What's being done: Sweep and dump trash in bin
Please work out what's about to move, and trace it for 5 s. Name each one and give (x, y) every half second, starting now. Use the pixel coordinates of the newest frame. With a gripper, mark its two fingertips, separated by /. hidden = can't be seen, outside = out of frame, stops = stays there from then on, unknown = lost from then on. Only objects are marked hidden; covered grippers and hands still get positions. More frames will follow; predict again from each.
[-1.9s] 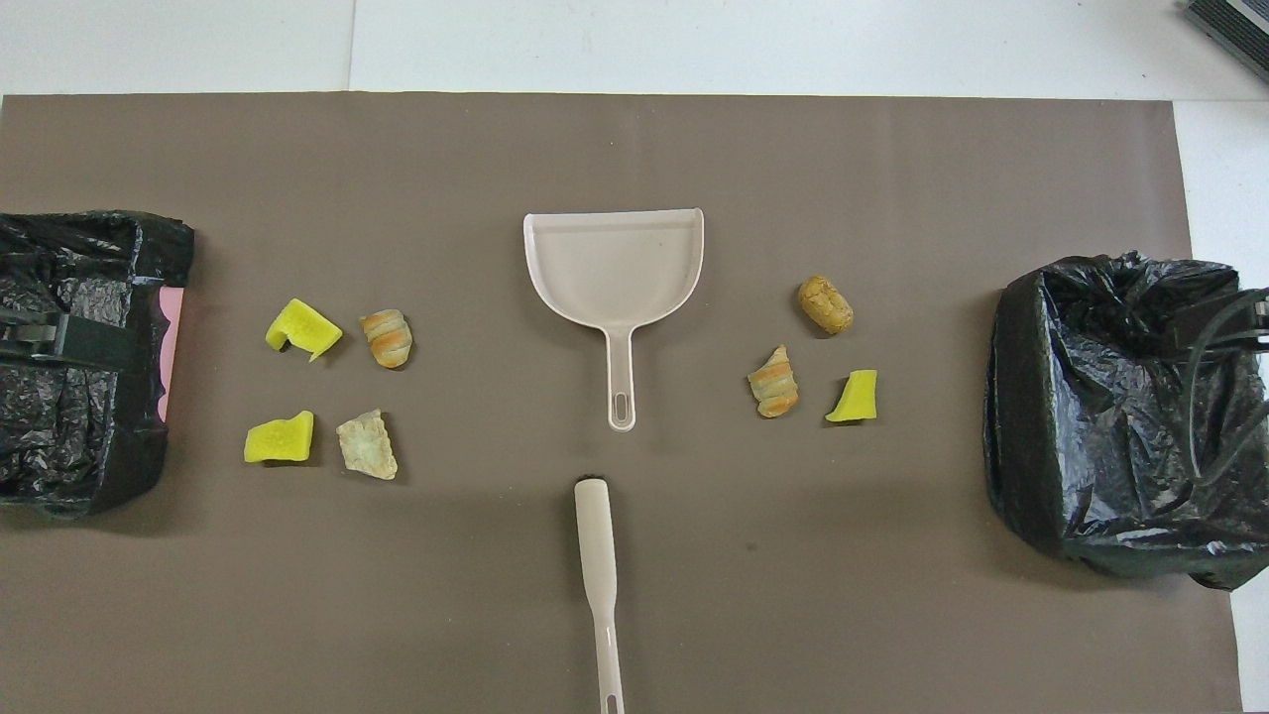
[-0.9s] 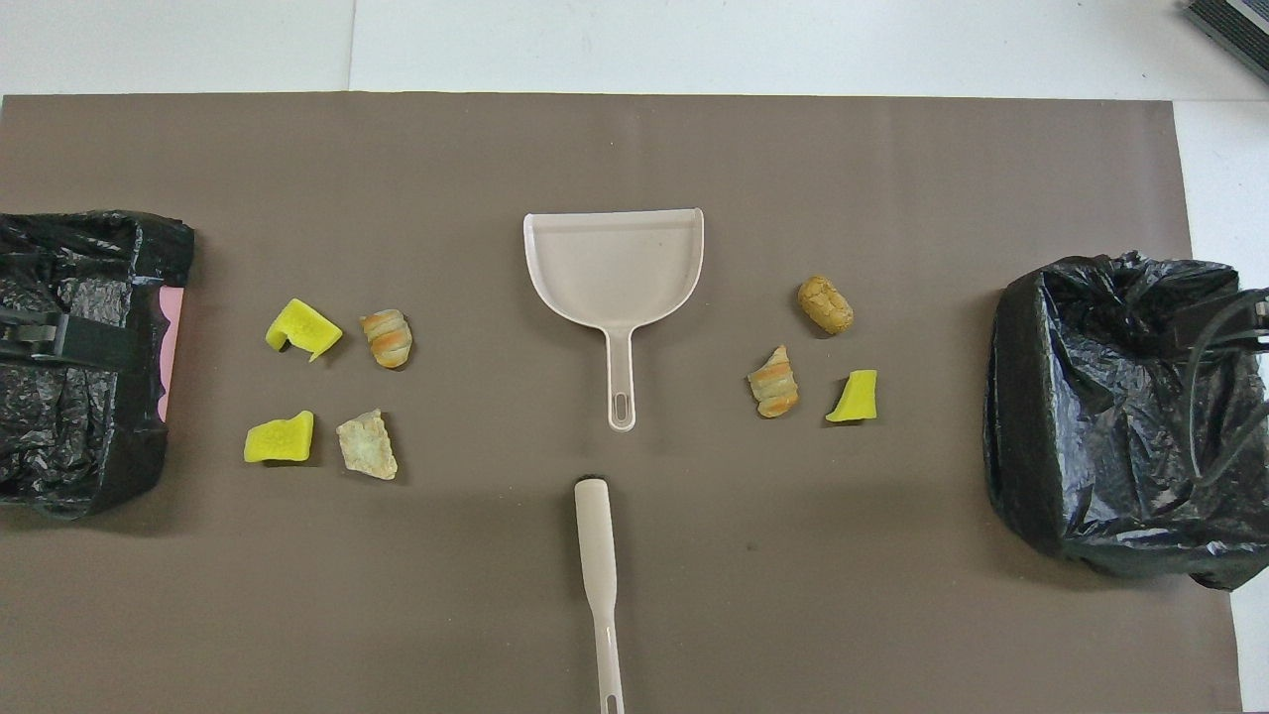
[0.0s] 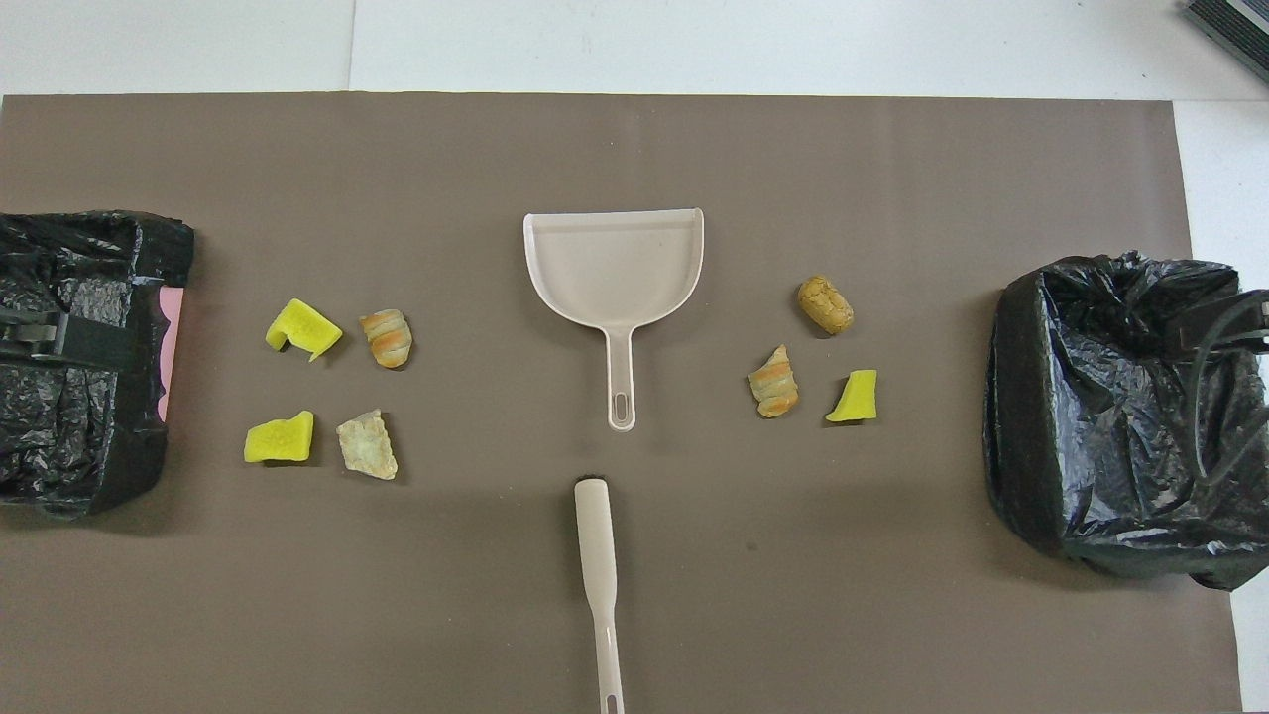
robot's left gripper: (130, 359)/(13, 355) (130, 359)/(13, 355) (130, 359)/(13, 355) (135, 359)/(18, 354) (193, 377)/(81, 365) (299, 458)/(197, 450) (428, 517)/(329, 515) (516, 580)/(423, 579) (583, 625)/(500, 624) (625, 636)/(549, 636) (632, 650)/(556, 647)
robot's right gripper: outside/(1179, 347) outside/(1178, 352) outside/(1174, 364) (1214, 371)/(1104, 364) (1117, 362)/(1014, 363) (935, 327)/(846, 336) (793, 335)/(714, 337) (699, 347)/(625, 345) (662, 360)/(610, 360) (644, 365)/(603, 366) (641, 370)/(617, 371)

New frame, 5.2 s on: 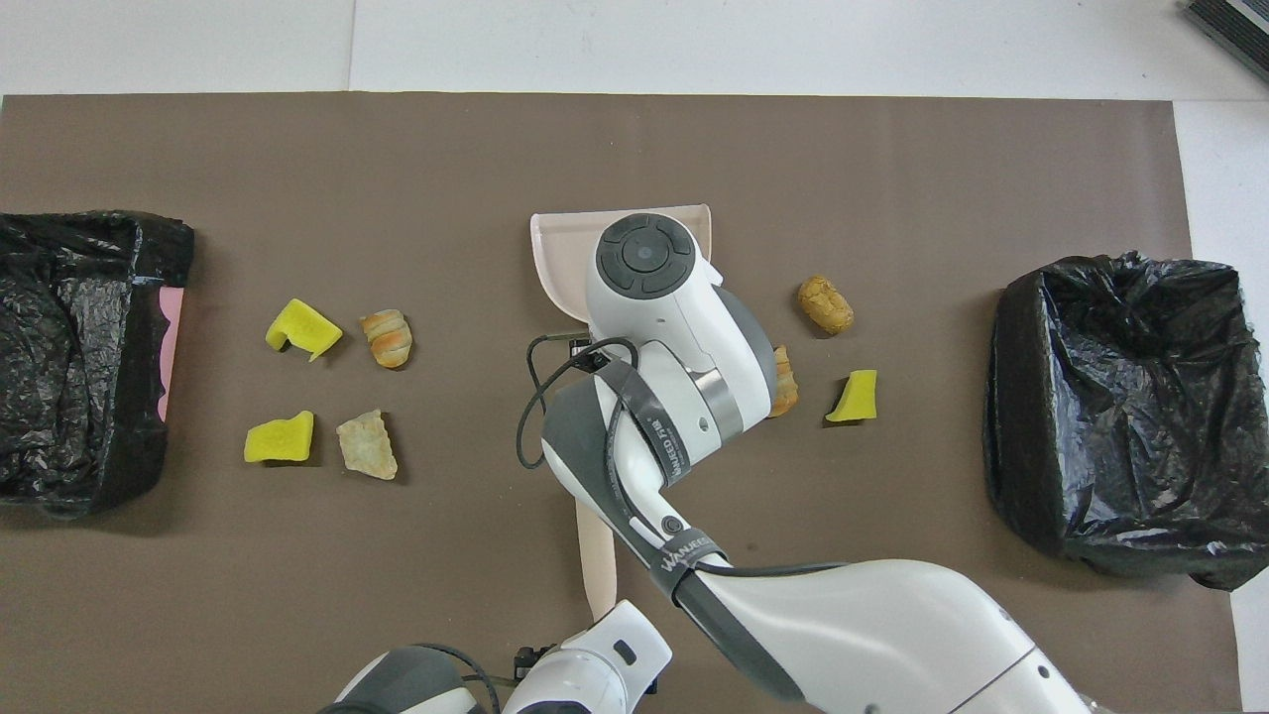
beige dustpan: (623, 292) (646, 270) (700, 222) (706, 200) (646, 240) (646, 355) (636, 442) (637, 464) stops
beige hand brush: (601, 591) (597, 593) (583, 589) (482, 549) (303, 484) (202, 459) (213, 472) (284, 480) (382, 490) (489, 504) (542, 506)
yellow sponge piece: (280, 438) (280, 438) (280, 438) (280, 438) (280, 438) (280, 438) (288, 436) (328, 430) (412, 432) (522, 447) (625, 428)
pale crusty bread piece: (367, 444) (367, 444) (367, 444) (367, 444) (367, 444) (367, 444) (368, 444) (380, 443) (443, 445) (548, 462) (638, 480)
robot's left gripper: (631, 654)/(559, 651) (618, 658)/(577, 655) (599, 655)/(578, 654) (499, 613)/(475, 614) (308, 544)/(282, 546) (184, 504)/(160, 509) (211, 526)/(189, 531) (295, 535)/(274, 537) (394, 539)/(373, 541) (487, 555)/(467, 553) (553, 569)/(532, 565)
robot's right gripper: (645, 368)/(621, 369) (671, 345)/(646, 347) (756, 291)/(730, 296) (769, 277)/(743, 285) (736, 312)/(714, 329) (755, 403)/(741, 427) (738, 465)/(732, 490) stops

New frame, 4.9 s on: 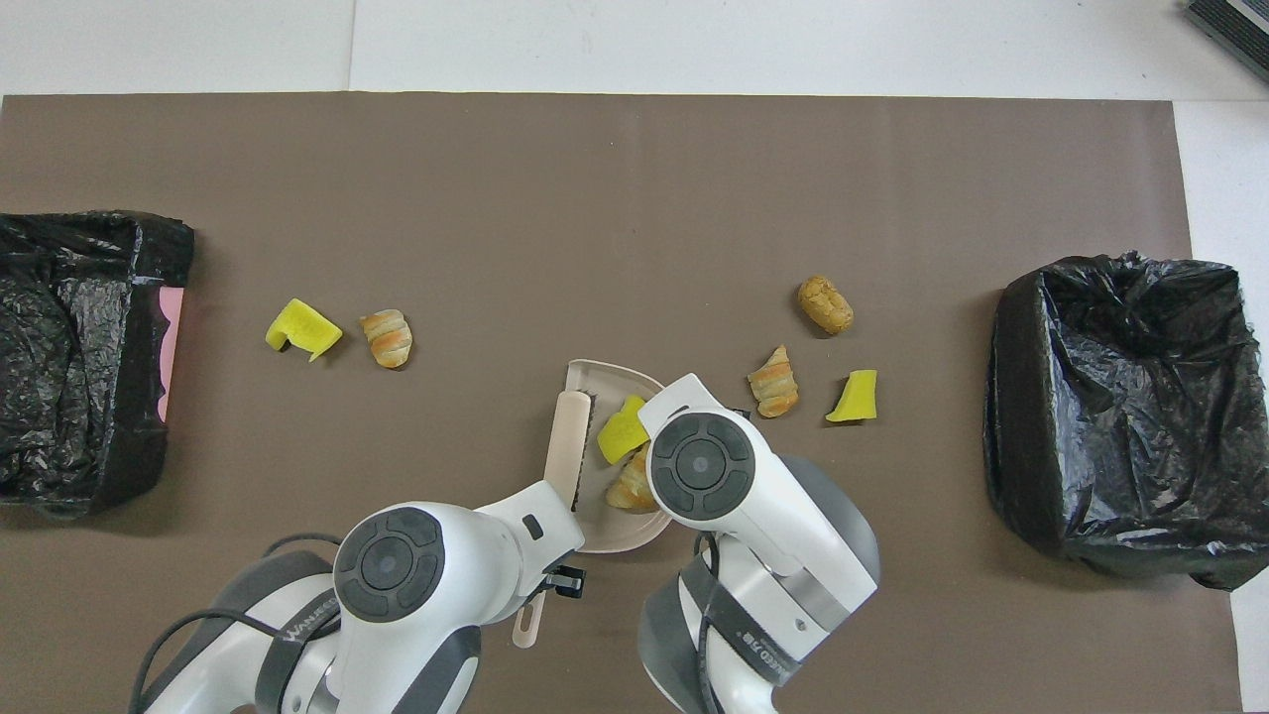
beige dustpan: (632, 460) (632, 460) (632, 460) (632, 460) (632, 460) (632, 460) (632, 460) (632, 460) (630, 452) (623, 433) (616, 413)
beige hand brush: (553, 512) (452, 460) (305, 360) (223, 320) (251, 334) (336, 354) (427, 401) (497, 452) (530, 476) (512, 464) (472, 406)
yellow sponge piece: (303, 329) (303, 329) hidden (303, 329) (313, 329) (388, 330) (481, 375) (541, 421) (567, 438) (548, 413) (555, 415)
yellow sponge piece: (625, 428) (625, 428) (625, 428) (625, 428) (625, 428) (625, 428) (626, 429) (639, 431) (643, 424) (635, 403) (633, 386)
small striped bread piece: (387, 337) (387, 337) (387, 337) (387, 337) (391, 338) (430, 343) (522, 383) (577, 420) (602, 432) (585, 411) (583, 391)
pale crusty bread piece: (638, 480) (638, 480) (638, 480) (638, 480) (638, 480) (638, 480) (638, 480) (638, 480) (636, 472) (629, 454) (624, 438)
robot's left gripper: (554, 569)/(533, 565) (458, 522)/(435, 520) (309, 427)/(285, 424) (205, 378)/(183, 374) (236, 390)/(215, 386) (330, 410)/(310, 406) (421, 458)/(402, 451) (499, 509)/(481, 500) (529, 549)/(509, 542) (526, 523)/(506, 524) (494, 463)/(473, 466)
robot's right gripper: (737, 462)/(733, 487) (737, 462)/(733, 487) (737, 462)/(733, 487) (737, 462)/(733, 487) (737, 462)/(733, 487) (738, 462)/(734, 487) (738, 462)/(734, 487) (738, 462)/(734, 487) (738, 462)/(734, 487) (731, 446)/(726, 471) (720, 435)/(713, 459)

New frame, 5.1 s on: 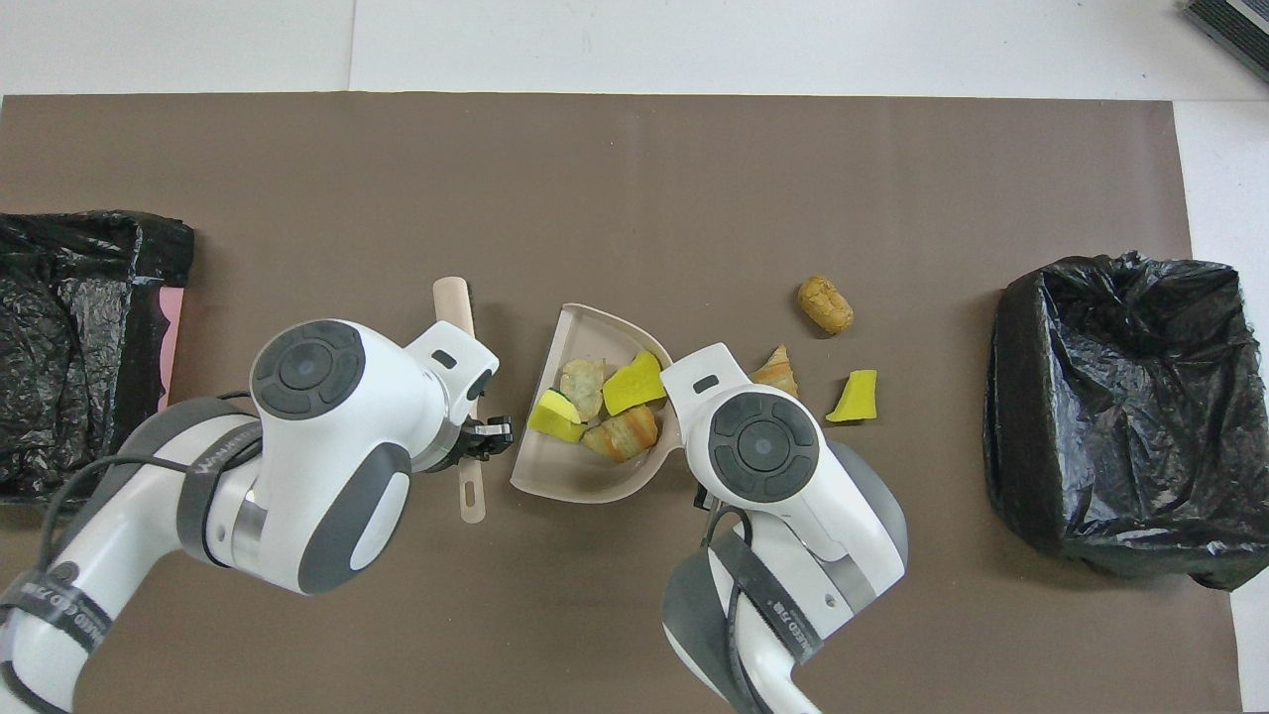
beige dustpan: (615, 409) (652, 379) (754, 360) (875, 360) (1015, 375) (1167, 380) (1234, 404) (1261, 412) (1267, 418) (1256, 421) (1183, 403)
beige hand brush: (464, 393) (392, 385) (500, 474) (568, 531) (597, 556) stops
yellow sponge piece: (557, 416) (594, 388) (694, 371) (817, 373) (959, 389) (1101, 394) (1173, 419) (1163, 416) (1138, 406) (1136, 409) hidden
yellow sponge piece: (632, 383) (673, 350) (767, 328) (879, 323) (1011, 332) (1162, 340) (1238, 359) (1238, 363) (1217, 365) (1198, 377) hidden
small striped bread piece: (583, 387) (619, 356) (712, 335) (825, 333) (960, 346) (1108, 352) (1176, 376) (1149, 387) (1098, 392) (1073, 389) (1073, 389)
pale crusty bread piece: (623, 434) (661, 405) (760, 386) (878, 383) (1014, 394) (1162, 402) (1241, 419) (1227, 426) (1192, 433) (1182, 446) hidden
robot's left gripper: (482, 447)/(460, 451) (405, 443)/(381, 447) (510, 534)/(488, 536) (618, 595)/(597, 599) (618, 613)/(597, 616) (619, 610)/(592, 613) (619, 558)/(543, 569) (526, 481)/(451, 494) (409, 448)/(333, 456) (278, 419)/(196, 421) (171, 400)/(65, 396)
robot's right gripper: (722, 431)/(715, 455) (767, 396)/(760, 421) (868, 357)/(865, 384) (991, 344)/(994, 372) (1139, 355)/(1145, 382) outside outside outside outside outside outside

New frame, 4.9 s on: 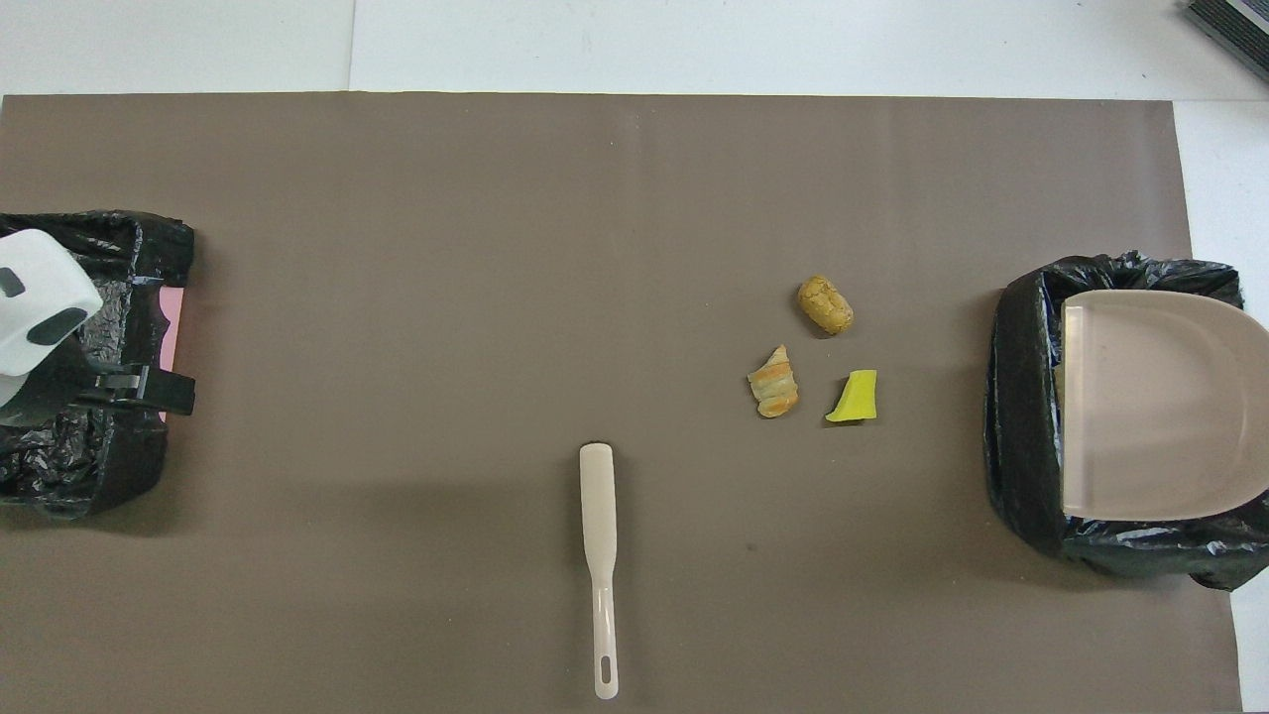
beige dustpan: (1194, 405) (1089, 390) (1010, 359) (897, 353) (762, 337) (671, 324) (621, 317) stops
robot's left gripper: (179, 400)/(76, 397) (128, 402)/(14, 401) (128, 402)/(15, 401) (130, 395)/(16, 393) (126, 391)/(10, 388) (141, 378)/(26, 373) (131, 375)/(15, 371) (142, 383)/(28, 377) (132, 369)/(15, 362) (128, 367)/(10, 361) (140, 368)/(22, 359)
robot's right gripper: outside (1253, 422)/(1243, 453) (1143, 439)/(1119, 461) (986, 451)/(957, 462) (813, 435)/(785, 441) (694, 400)/(668, 401) (628, 395)/(603, 394) (655, 411)/(581, 410) (644, 490)/(561, 489) (642, 618)/(564, 621) (633, 653)/(556, 655)

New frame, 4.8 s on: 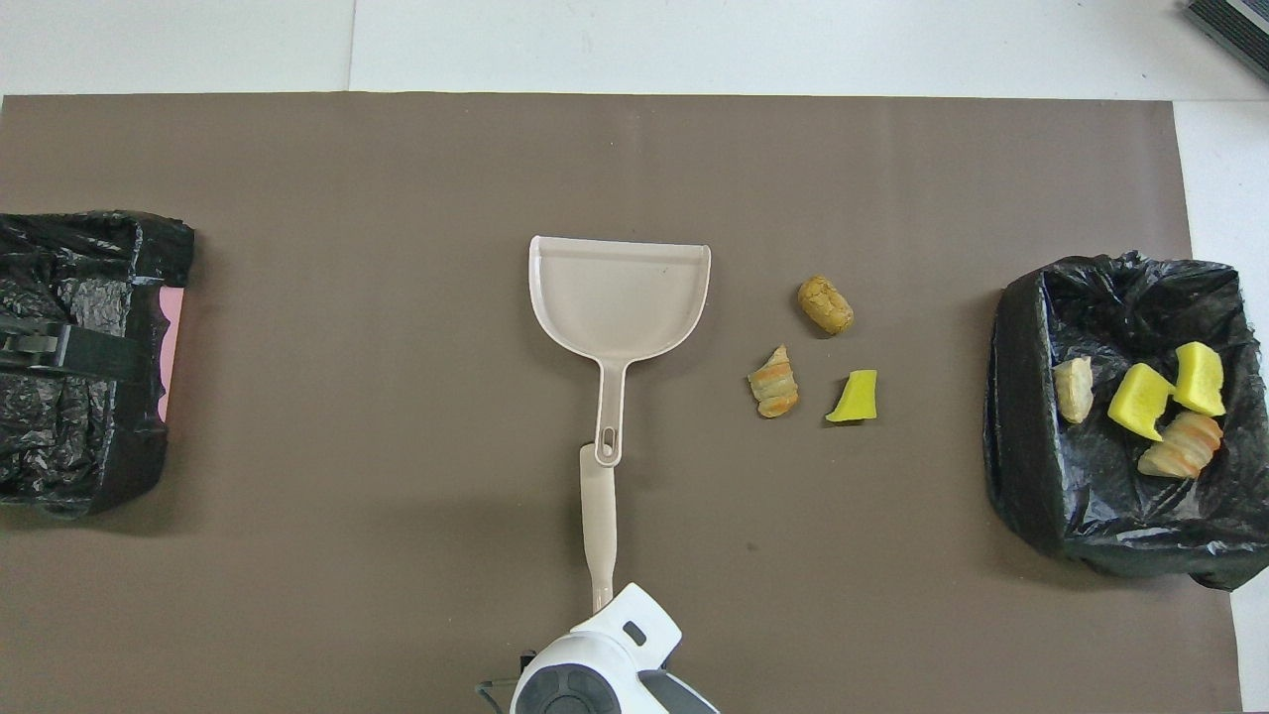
beige hand brush: (601, 563) (601, 563) (603, 562) (617, 557) (658, 549) (722, 532) (818, 499) (896, 459) (929, 434) (932, 405) (906, 377)
robot's left gripper: (131, 367)/(13, 360) (129, 367)/(11, 360) (129, 367)/(11, 360) (114, 366)/outside (120, 368)/(2, 363) (287, 402)/(179, 387) (489, 384)/(395, 381) (621, 383)/(542, 385) (649, 409)/(576, 409) (646, 409)/(585, 408) (615, 398)/(592, 397)
robot's right gripper: (640, 655)/(563, 656) (631, 641)/(565, 642) (636, 604)/(593, 603) (624, 584)/(604, 583) (645, 581)/(624, 579) (731, 576)/(709, 572) (823, 537)/(800, 533) (902, 498)/(879, 494) (970, 474)/(948, 473) (948, 437)/(928, 441) (925, 397)/(907, 405)

